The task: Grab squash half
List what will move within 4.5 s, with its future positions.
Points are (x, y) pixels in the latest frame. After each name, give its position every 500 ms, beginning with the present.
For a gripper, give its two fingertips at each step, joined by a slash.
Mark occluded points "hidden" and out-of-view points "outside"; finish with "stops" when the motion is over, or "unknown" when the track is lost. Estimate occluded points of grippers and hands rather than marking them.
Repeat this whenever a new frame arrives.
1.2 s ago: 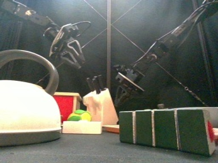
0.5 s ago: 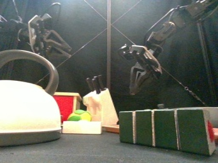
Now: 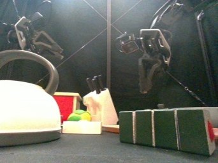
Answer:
left gripper: (62, 59)/(62, 51) (61, 60)/(61, 52) (60, 61)/(60, 54) (60, 62)/(60, 55) (59, 63)/(59, 56) (59, 65)/(59, 57) stops
right gripper: (143, 93)/(146, 93) (143, 101)/(146, 100) (141, 111)/(143, 109) (143, 105)/(144, 102) (145, 104)/(145, 101) (146, 118)/(145, 113) (146, 127)/(145, 121) (147, 131)/(145, 125) stops

